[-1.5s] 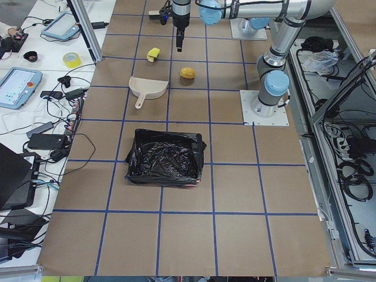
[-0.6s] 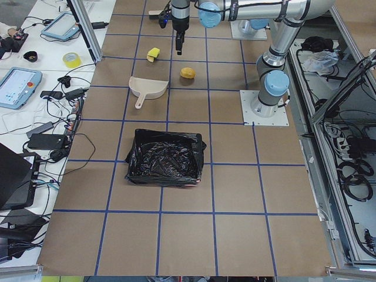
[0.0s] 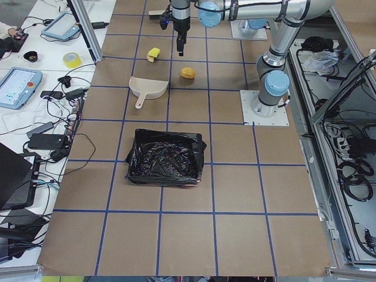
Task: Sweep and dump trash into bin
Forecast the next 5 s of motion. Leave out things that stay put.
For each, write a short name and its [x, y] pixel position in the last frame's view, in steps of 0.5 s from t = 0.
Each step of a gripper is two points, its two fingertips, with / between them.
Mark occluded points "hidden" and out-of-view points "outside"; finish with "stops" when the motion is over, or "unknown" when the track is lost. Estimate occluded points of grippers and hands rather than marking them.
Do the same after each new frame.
beige dustpan: [147, 89] [147, 89] [147, 89] [147, 89] [147, 89] [147, 89] [148, 89] [149, 89] [149, 89] [148, 84] [146, 80]
beige hand brush with black bristles: [164, 13] [164, 13] [164, 13] [164, 13] [164, 13] [164, 13] [163, 12] [162, 10] [161, 11] [161, 24] [161, 36]
robot's left gripper: [181, 57]/[184, 45] [181, 63]/[180, 54] [172, 69]/[162, 61] [159, 81]/[144, 74] [149, 91]/[134, 86] [146, 102]/[132, 96] [147, 105]/[134, 101] [143, 105]/[138, 103] [141, 102]/[135, 100] [135, 95]/[130, 93] [140, 91]/[134, 90]
robot's right gripper: [172, 4]/outside [177, 5]/outside [179, 11]/[176, 5] [179, 15]/[176, 9] [179, 15]/[177, 10] [179, 14]/[177, 10] [179, 14]/[178, 11] [177, 12]/[177, 10] [173, 11]/[173, 8] [172, 28]/[172, 25] [175, 40]/[176, 37]

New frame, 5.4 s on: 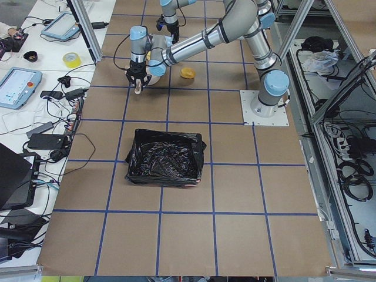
beige dustpan: [145, 76] [145, 77] [145, 77] [146, 77] [151, 79] [162, 84] [173, 88] [180, 91] [179, 90] [178, 89] [178, 87]
beige hand brush with black bristles: [161, 48] hidden hidden hidden [160, 46] [175, 51] [190, 55] [201, 59] hidden hidden hidden
orange-brown potato-like lump: [187, 73] [187, 73] [187, 73] [187, 73] [187, 73] [187, 73] [187, 73] [187, 74] [187, 78] [186, 82] [185, 83]
robot's left gripper: [142, 91]/[137, 90] [143, 92]/[137, 91] [143, 92]/[137, 91] [142, 91]/[137, 90] [140, 95]/[134, 94] [147, 104]/[142, 103] [167, 107]/[161, 106] [176, 104]/[171, 103] stops
robot's right gripper: [177, 51]/[178, 49] [171, 60]/[172, 58] [167, 66]/[168, 64] [165, 59]/[166, 57] [172, 47]/[171, 44] [193, 41]/[193, 37] [214, 50]/[215, 46] [220, 60]/[221, 57] [217, 71]/[218, 69] [211, 81]/[212, 79] [209, 82]/[209, 80]

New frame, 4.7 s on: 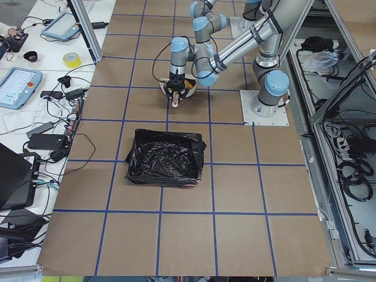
beige dustpan: [178, 89] [177, 86] [177, 83] [174, 79] [163, 72] [163, 91] [165, 113] [167, 138] [165, 150] [157, 145] [149, 140]
beige hand brush with black bristles: hidden hidden hidden [190, 34] [171, 11] [168, 9] [166, 9] stops
yellow sponge: hidden hidden hidden hidden hidden hidden hidden hidden [161, 153] [168, 157] [174, 162]
orange-brown potato-like lump: [186, 84] [185, 81] [184, 78] [180, 74] [169, 68] [169, 89] [168, 112] [167, 138] [169, 154] [176, 158] [183, 163]
pale curved pastry piece: hidden hidden hidden hidden hidden hidden hidden hidden [165, 142] [172, 143] [179, 143]
robot's left gripper: [178, 104]/[173, 103] [178, 103]/[172, 103] [178, 102]/[172, 101] [174, 92]/[168, 92] [161, 88]/[155, 87] [158, 112]/[151, 110] [159, 139]/[152, 137] [152, 167]/[145, 164] [131, 171]/[125, 165] [116, 155]/[113, 147] [114, 151]/[111, 143]
robot's right gripper: [209, 82]/[210, 80] [210, 78]/[210, 76] [211, 58]/[211, 55] [203, 32]/[203, 29] [187, 13]/[187, 10] [181, 9]/[181, 7] [180, 11]/[181, 9] [180, 12]/[180, 10] [179, 14]/[179, 11] [177, 13]/[177, 6] outside

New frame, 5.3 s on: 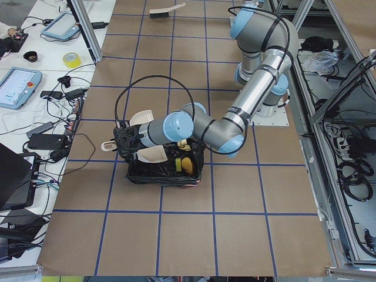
beige dustpan: [144, 137] [142, 133] [139, 122] [133, 101] [126, 80] [129, 79] [135, 81] [138, 84] [137, 84] [140, 86] [143, 87]
pale curved pastry piece: [183, 144] [176, 147] [172, 150] stops
robot's left gripper: [114, 149]/[112, 140] [111, 141]/[110, 132] [107, 129]/[107, 119] [100, 106]/[98, 98] [100, 93]/[96, 85] [109, 86]/[103, 81] [135, 93]/[129, 91] [138, 103]/[132, 102] stops

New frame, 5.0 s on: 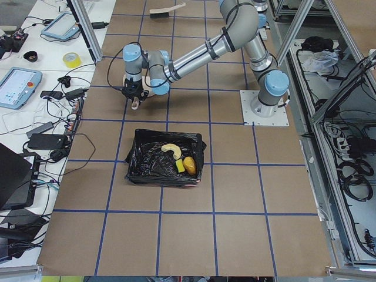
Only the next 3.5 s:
robot's left gripper: [139, 105]/[134, 104] [140, 105]/[134, 104] [141, 105]/[131, 103] [140, 95]/[125, 89] [143, 75]/[134, 64] [159, 52]/[156, 41] [167, 48]/[165, 37] [169, 53]/[171, 41]

